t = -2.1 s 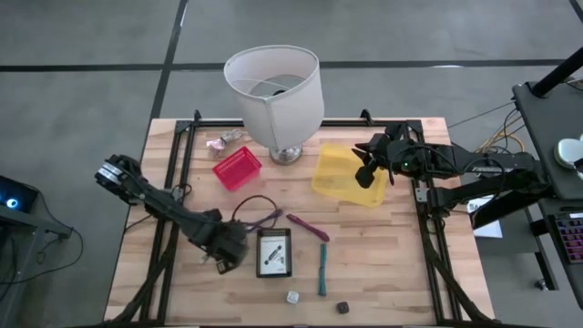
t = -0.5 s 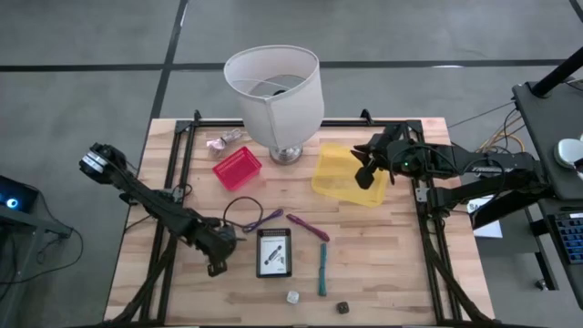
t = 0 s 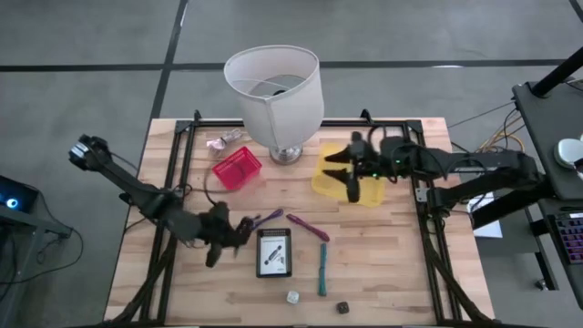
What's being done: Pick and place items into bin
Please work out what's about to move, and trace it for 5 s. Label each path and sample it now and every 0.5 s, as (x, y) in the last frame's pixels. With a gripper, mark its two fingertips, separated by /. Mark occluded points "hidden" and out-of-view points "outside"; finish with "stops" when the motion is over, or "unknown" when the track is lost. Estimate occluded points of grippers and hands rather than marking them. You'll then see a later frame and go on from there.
black coiled cable: (242, 231) (246, 216) (257, 217) (262, 219) (261, 220) (266, 224) (288, 217) (318, 186) (335, 161) stops
robot's left gripper: (245, 242)/(245, 242) (244, 227)/(244, 227) (256, 229)/(256, 229) (261, 231)/(261, 231) (261, 231)/(261, 231) (257, 230)/(254, 235) (253, 235)/(251, 240) stops
robot's right gripper: (321, 171)/(323, 161) (291, 194)/(286, 177) (282, 210)/(272, 196) (264, 215)/(256, 202) (262, 213)/(259, 208) (267, 219)/(267, 218) (290, 216)/(289, 215) (332, 173)/(332, 173) (349, 163)/(349, 162) (340, 177)/(346, 168) (323, 223)/(323, 212)

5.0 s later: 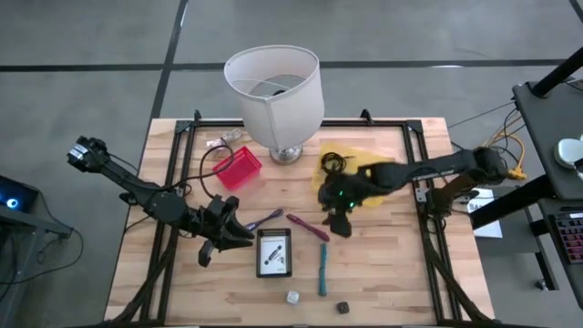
maroon bundled cable: (308, 227) (308, 227) (308, 227) (315, 218) (347, 167) (348, 170) stops
teal bundled cable: (322, 269) (322, 269) (322, 269) (322, 269) (322, 269) (322, 269) (322, 269) (322, 269) (322, 269) (322, 253) (322, 215)
robot's right gripper: (323, 223)/(323, 212) (322, 240)/(324, 229) (321, 235)/(323, 228) (331, 222)/(331, 222) (358, 177)/(358, 176) (360, 176)/(364, 170) (328, 230)/(324, 222) (326, 264)/(319, 255) (326, 265)/(318, 258) (329, 257)/(328, 255) (331, 211)/(331, 210)

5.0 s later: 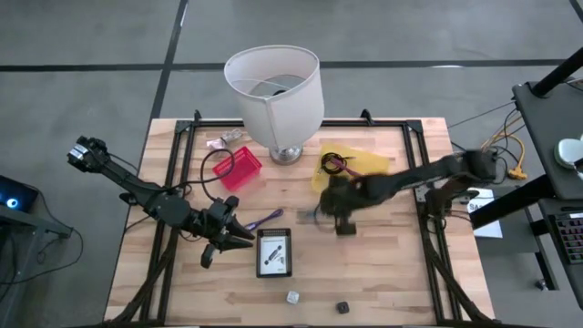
teal bundled cable: (322, 215) (345, 166) (343, 173) (341, 180) (339, 186) (339, 186) (339, 186) (339, 186) (339, 186) (339, 186) hidden
purple bundled cable: (263, 220) (263, 220) (263, 220) (263, 220) (263, 220) (263, 220) (263, 220) (264, 221) (266, 219) (272, 211) (278, 207)
robot's left gripper: (253, 238)/(252, 243) (253, 239)/(252, 243) (253, 238)/(251, 243) (239, 224)/(240, 228) (239, 226)/(243, 234) (242, 223)/(246, 232) (246, 228)/(250, 237) (247, 228)/(249, 231) (247, 229)/(247, 229) (259, 218)/(259, 218) (265, 216)/(265, 216)
robot's right gripper: (331, 211)/(331, 210) (354, 173)/(354, 172) (350, 174)/(357, 164) (349, 174)/(357, 164) (349, 174)/(357, 164) (349, 174)/(357, 165) (349, 174)/(357, 165) (349, 173)/(357, 164) (335, 180)/(340, 171) (316, 199)/(315, 185) (293, 207)/(293, 193)

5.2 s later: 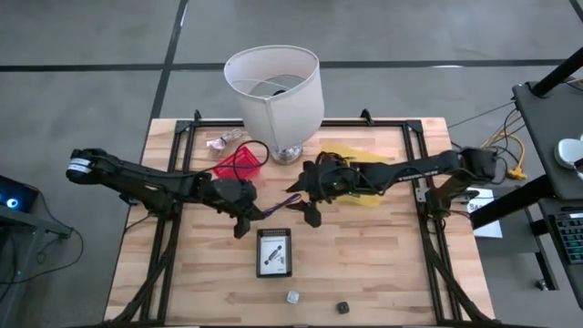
purple bundled cable: (281, 205) (280, 205) (284, 204) (311, 197) (337, 189) (355, 188) stops
robot's left gripper: (264, 216)/(264, 216) (264, 216)/(264, 216) (264, 216)/(264, 216) (261, 213)/(262, 223) (261, 212)/(262, 224) (261, 216)/(261, 227) stops
robot's right gripper: (286, 206)/(286, 193) (285, 203)/(286, 198) (292, 201)/(292, 201) (329, 185)/(329, 185) (349, 170)/(349, 170) (348, 188)/(356, 177) (340, 258)/(336, 241) (348, 301)/(340, 281) (348, 319)/(340, 301) (350, 322)/(343, 304) (345, 316)/(338, 296)

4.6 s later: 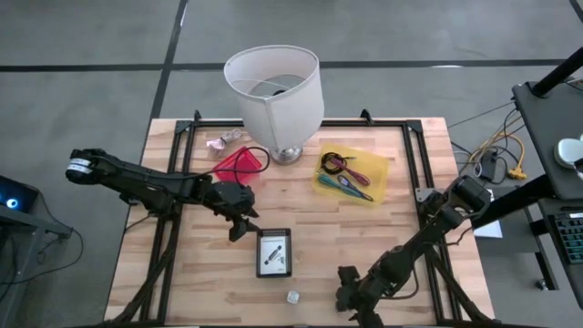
black charger cube: (343, 307) (343, 307) (342, 307) (340, 305) (335, 302) (330, 299) (329, 298) (328, 296) (327, 290) (316, 260) (297, 222)
robot's left gripper: (259, 217)/(259, 228) (259, 217)/(259, 228) (259, 217)/(259, 228) (259, 217)/(259, 228) (259, 217)/(259, 228) (259, 217)/(259, 228) (259, 217)/(259, 228) (258, 217)/(259, 228) (258, 217)/(259, 228) (260, 217)/(260, 228) (275, 210)/(277, 216)
robot's right gripper: (349, 320)/(342, 303) (344, 315)/(338, 295) (343, 314)/(337, 297) (342, 312)/(339, 303) (340, 305)/(340, 304) (344, 293)/(343, 290) (334, 314)/(329, 299) (328, 302)/(324, 286) (326, 295)/(325, 287) (317, 270)/(317, 262) (294, 220)/(296, 212)

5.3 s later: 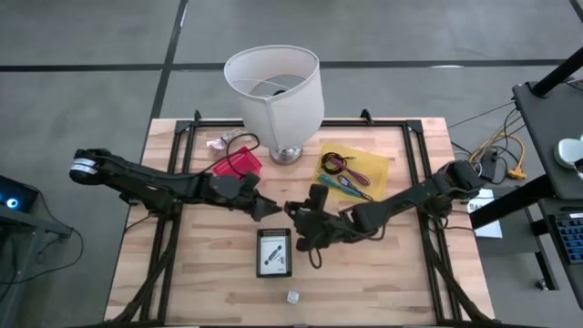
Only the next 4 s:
black charger cube: (291, 208) (291, 207) (291, 207) (290, 206) (286, 203) hidden hidden hidden (241, 173)
robot's left gripper: (276, 203)/(281, 208) (285, 202)/(289, 206) (288, 200)/(291, 204) (288, 201)/(291, 204) (287, 198)/(289, 201) (265, 194)/(268, 198) (236, 190)/(240, 194) (226, 168)/(232, 172) (224, 164)/(233, 170)
robot's right gripper: (290, 212)/(291, 204) (288, 208)/(289, 201) (286, 211)/(288, 203) (286, 210)/(288, 202) (287, 218)/(290, 198) (298, 218)/(303, 200) stops

